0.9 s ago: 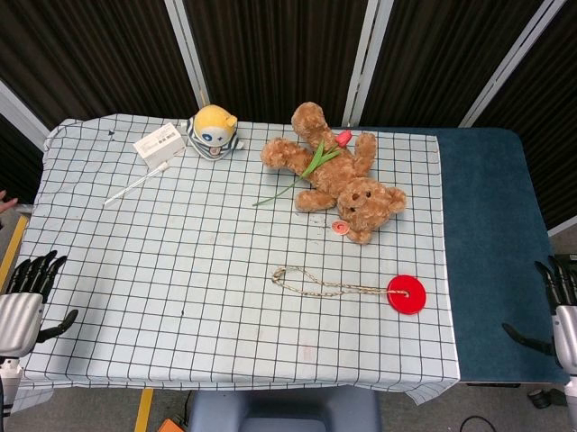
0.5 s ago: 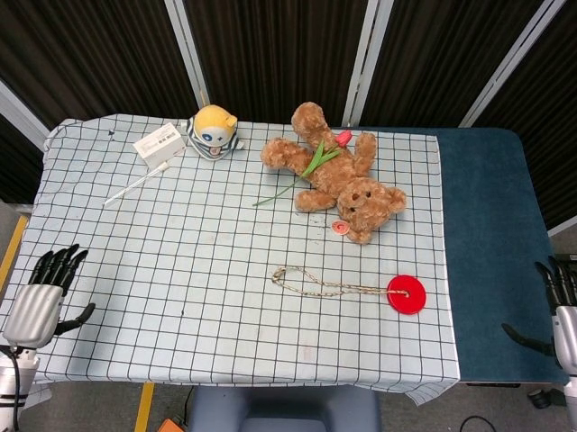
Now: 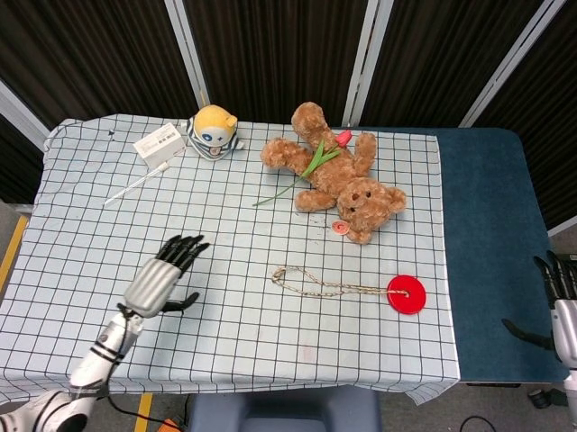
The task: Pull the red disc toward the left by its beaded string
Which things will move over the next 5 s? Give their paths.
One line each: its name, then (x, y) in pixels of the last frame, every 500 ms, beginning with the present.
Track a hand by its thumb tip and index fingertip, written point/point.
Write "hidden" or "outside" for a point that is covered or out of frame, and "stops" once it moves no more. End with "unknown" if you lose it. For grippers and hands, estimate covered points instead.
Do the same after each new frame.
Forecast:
red disc: (407, 294) (407, 294) (407, 294) (407, 294) (407, 294) (407, 294) (400, 293) (297, 278) (188, 273) (145, 272) (128, 272)
beaded string loop: (328, 284) (328, 284) (328, 284) (328, 284) (329, 286) (331, 287) (324, 285) (222, 268) (112, 268) (74, 257) (83, 257)
left robot hand: (197, 293)/(209, 244) (268, 292)/(285, 247) (288, 288)/(303, 250) (287, 282)/(294, 264) (288, 277)/(291, 268) (286, 278)/(287, 273) (279, 274)/(280, 269) (175, 253)/(175, 247) (59, 251)/(58, 246) (28, 236)/(26, 229) (70, 248)/(72, 233)
right robot hand: (503, 320)/(535, 257) (512, 321)/(546, 260) (518, 321)/(554, 261) (524, 320)/(559, 261) (523, 320)/(558, 261) (524, 320)/(559, 261) (522, 320)/(558, 261) (514, 320)/(547, 260) (505, 321)/(536, 261) stops

